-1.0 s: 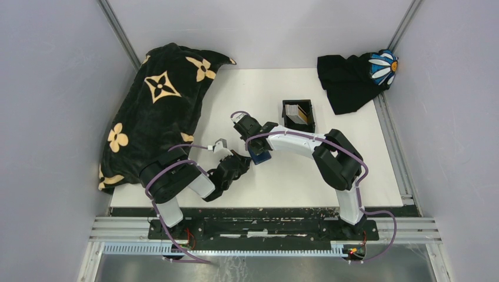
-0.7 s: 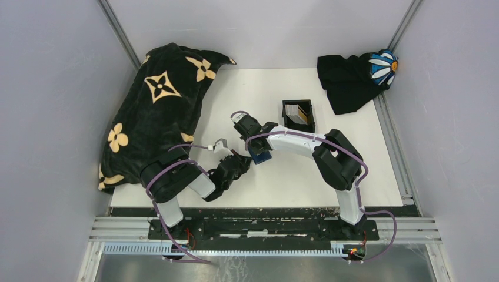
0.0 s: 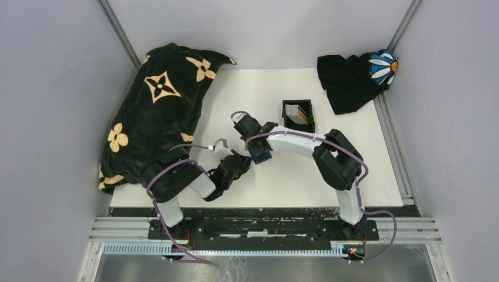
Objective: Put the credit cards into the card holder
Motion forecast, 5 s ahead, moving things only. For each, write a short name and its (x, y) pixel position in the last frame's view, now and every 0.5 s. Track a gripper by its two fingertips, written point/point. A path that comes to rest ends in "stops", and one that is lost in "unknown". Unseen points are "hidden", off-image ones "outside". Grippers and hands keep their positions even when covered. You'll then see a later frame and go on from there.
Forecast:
blue card holder: (260, 153) (260, 153) (260, 153) (260, 150) (255, 142) (252, 136) (252, 136) (252, 136) (252, 136) (252, 136) (252, 140)
robot's left gripper: (251, 158)/(251, 158) (251, 158)/(251, 158) (251, 158)/(251, 158) (251, 158)/(251, 158) (253, 157)/(253, 157) (250, 158)/(250, 158) (230, 144)/(230, 144) (240, 139)/(240, 139) (244, 141)/(244, 141) (244, 142)/(244, 142) (240, 143)/(240, 143)
robot's right gripper: (260, 148)/(260, 148) (260, 148)/(261, 148) (261, 148)/(261, 147) (261, 146)/(262, 145) (259, 139)/(259, 139) (255, 133)/(256, 133) (255, 133)/(255, 133) (255, 133)/(255, 133) (254, 134)/(254, 134) (253, 136)/(255, 135) (251, 139)/(262, 134)

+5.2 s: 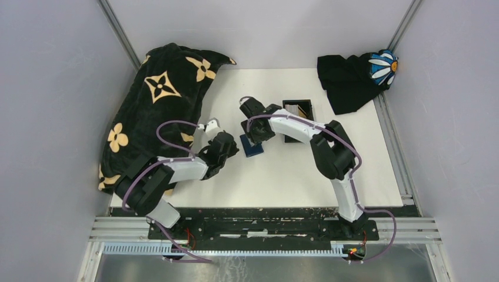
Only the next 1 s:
robot's left gripper: (233, 143)/(234, 143) (221, 140)/(226, 137) (215, 138)/(221, 136)
robot's right gripper: (254, 144)/(265, 139) (262, 135)/(277, 128) (288, 132)/(310, 126)

